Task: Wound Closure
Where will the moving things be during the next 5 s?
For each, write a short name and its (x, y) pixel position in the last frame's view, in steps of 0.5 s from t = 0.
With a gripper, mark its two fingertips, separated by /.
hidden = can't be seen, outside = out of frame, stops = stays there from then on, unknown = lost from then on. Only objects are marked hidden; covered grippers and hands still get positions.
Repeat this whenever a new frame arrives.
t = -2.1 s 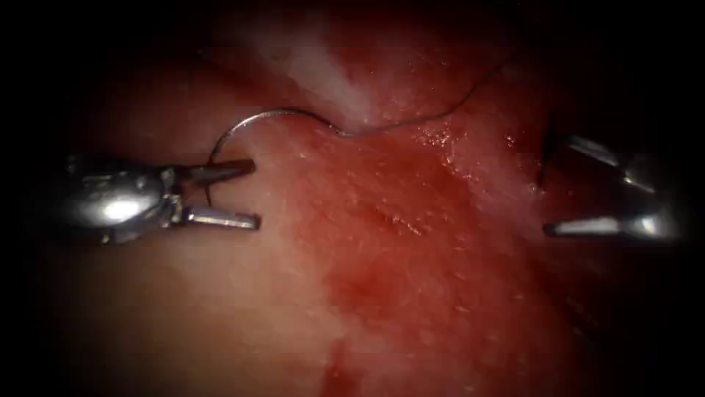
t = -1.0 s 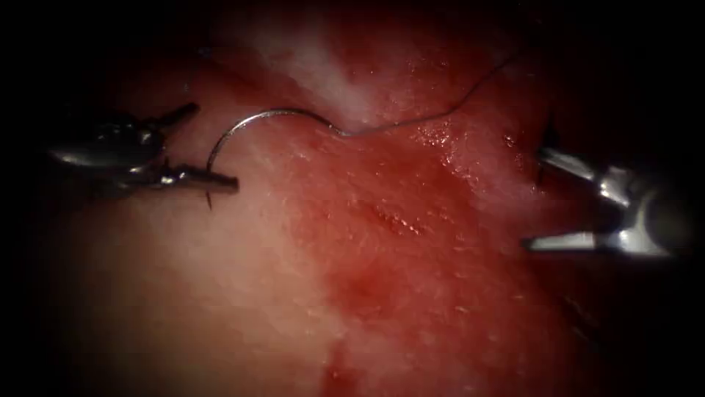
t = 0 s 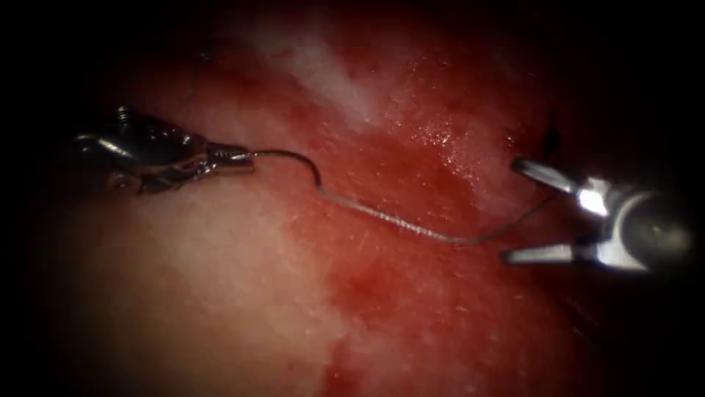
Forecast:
curved suture needle: (278, 159) (303, 142) (328, 126) (354, 124) (381, 146) (408, 167) (426, 183) (432, 190) (437, 189) (440, 176) (437, 169)
thin suture thread: (443, 228) (457, 180) (472, 131) (489, 109) (511, 128) (532, 146) (546, 165) (549, 183) (547, 194) (536, 192) (531, 199)
left gripper: (252, 153)/(253, 165) (281, 149)/(284, 160) (310, 144)/(315, 155) (338, 149)/(345, 161) (367, 170)/(373, 183) (395, 191)/(402, 204) (394, 190)/(413, 221) (350, 157)/(398, 231) (339, 160)/(388, 236) (377, 216)/(387, 234) (381, 239)/(383, 245)
right gripper: (512, 164)/(502, 258) (523, 168)/(496, 257) (533, 172)/(490, 256) (528, 164)/(474, 244) (500, 138)/(441, 219) (472, 112)/(408, 193) (458, 99)/(401, 169) (465, 107)/(434, 148) (466, 110)/(451, 133) (457, 108)/(445, 127) (448, 104)/(438, 123)

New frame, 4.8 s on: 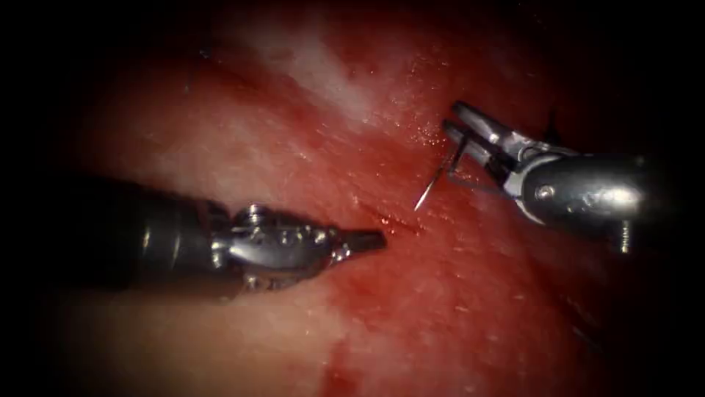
curved suture needle: (442, 171) (431, 165) (424, 161) (425, 159) (423, 159) (415, 166) (407, 172) (405, 180) (401, 182) (399, 178) (404, 175)
thin suture thread: (534, 194) (525, 206) (519, 214) (516, 214) (511, 215) (501, 222) (490, 229) (487, 231) (491, 211) (505, 174) (512, 158)
left gripper: (383, 236)/(386, 243) (379, 244)/(380, 249) (374, 249)/(376, 253) (371, 250)/(373, 255) (369, 250)/(370, 256) (367, 251)/(368, 256) (366, 251)/(367, 257) (366, 251)/(368, 258) (369, 251)/(370, 257) (373, 250)/(374, 256) (374, 250)/(376, 256)
right gripper: (455, 105)/(444, 124) (438, 104)/(429, 122) (428, 103)/(420, 121) (428, 101)/(420, 119) (426, 101)/(418, 120) (417, 108)/(409, 128) (409, 116)/(400, 136) (407, 128)/(398, 148) (399, 134)/(391, 154) (393, 131)/(386, 150) (399, 127)/(391, 147)

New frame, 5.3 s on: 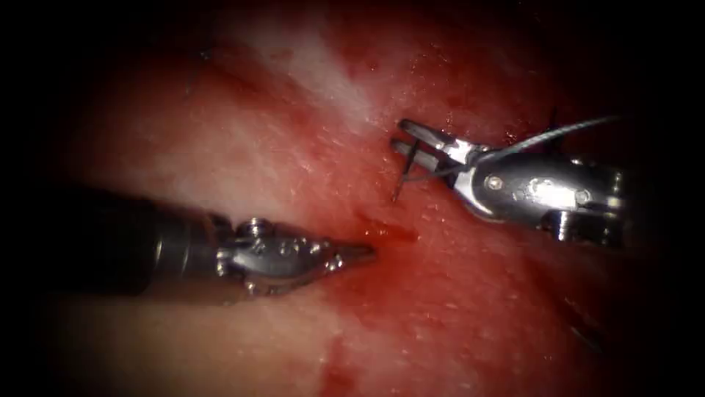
curved suture needle: (405, 172) (407, 167) (403, 171) (392, 189) (385, 209) (385, 214) (385, 220) (385, 222) (381, 232) (387, 222) (389, 219)
thin suture thread: (513, 147) (512, 97) (496, 78) (483, 75) (472, 77) (462, 81) (451, 85) (452, 90) (453, 94) (461, 89) (462, 90)
left gripper: (374, 250)/(376, 256) (372, 250)/(373, 256) (369, 249)/(370, 255) (357, 247)/(358, 254) (345, 244)/(346, 252) (343, 243)/(345, 251) (341, 242)/(343, 249) (342, 242)/(344, 250) (340, 242)/(341, 252) (336, 240)/(337, 264) (376, 244)/(367, 311)
right gripper: (400, 124)/(392, 143) (408, 109)/(398, 128) (406, 110)/(396, 126) (391, 128)/(383, 144) (383, 137)/(374, 161) (381, 131)/(365, 168) (379, 125)/(357, 176) (387, 139)/(376, 160) (382, 155)/(374, 178) (409, 132)/(387, 185) (431, 126)/(415, 178)

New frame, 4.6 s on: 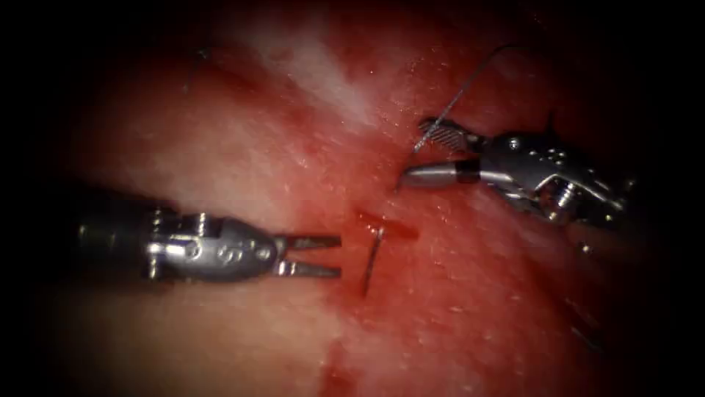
curved suture needle: (388, 221) (390, 218) (390, 216) (388, 226) (376, 265) (372, 225) (390, 151) (413, 122) (416, 179) (417, 189) (419, 191)
thin suture thread: (462, 89) (463, 90) (465, 90) (479, 83) (485, 102) (462, 137) (439, 141) (428, 129) (423, 138) stops
left gripper: (340, 240)/(340, 273) (384, 245)/(373, 321) (395, 251)/(388, 308) (397, 263)/(393, 293) (388, 296)/(386, 315) (390, 258)/(390, 281) (414, 196)/(414, 223) (437, 179)/(437, 206) (436, 242)/(434, 264) (434, 258)/(433, 279) (437, 261)/(435, 282)
right gripper: (421, 125)/(400, 176) (434, 127)/(419, 179) (431, 130)/(413, 181) (428, 134)/(412, 186) (431, 148)/(416, 200) (452, 172)/(442, 221) (471, 167)/(464, 210) (480, 146)/(471, 183) (471, 149)/(461, 179) (439, 143)/(421, 173) (410, 145)/(390, 174)

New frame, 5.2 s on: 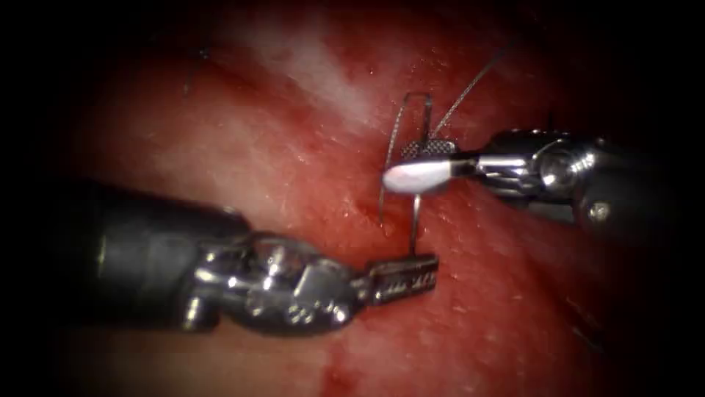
curved suture needle: (419, 190) (434, 201) (443, 199) (442, 207) (442, 210) (440, 207) (429, 180) (405, 185) (395, 191) (386, 200) (386, 199)
thin suture thread: (424, 138) (427, 135) (431, 133) (431, 133) (437, 133) (455, 129) (441, 128) (424, 132) (414, 133) (410, 135) (417, 136)
left gripper: (437, 260)/(435, 281) (412, 198)/(412, 330) (384, 227)/(384, 263) (377, 233)/(377, 243) (390, 221)/(390, 228) (394, 223)/(392, 228) (383, 235)/(380, 240) (375, 246)/(372, 251) (372, 253)/(368, 258) (369, 262)/(366, 268) (361, 276)/(358, 284)
right gripper: (403, 149)/(383, 179) (405, 158)/(399, 171) (420, 134)/(413, 150) (419, 132)/(412, 151) (417, 131)/(410, 152) (418, 124)/(410, 144) (419, 97)/(409, 117) (397, 109)/(386, 129) (387, 124)/(376, 144) (378, 141)/(368, 160) (376, 143)/(366, 163)

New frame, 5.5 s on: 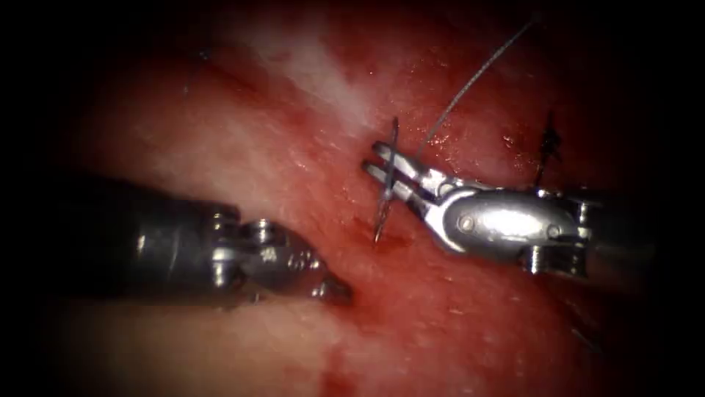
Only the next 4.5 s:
curved suture needle: (386, 198) (387, 200) (388, 201) (384, 205) (376, 221) (359, 270) (376, 243) (379, 237) (370, 257) (380, 238)
right gripper: (374, 146)/(365, 165) (382, 137)/(372, 156) (389, 129)/(379, 147) (381, 128)/(370, 143) (361, 157)/(352, 171) (342, 216)/(323, 255) (372, 185)/(355, 225) (377, 165)/(367, 184) (365, 186)/(358, 200) (421, 172)/(402, 216)

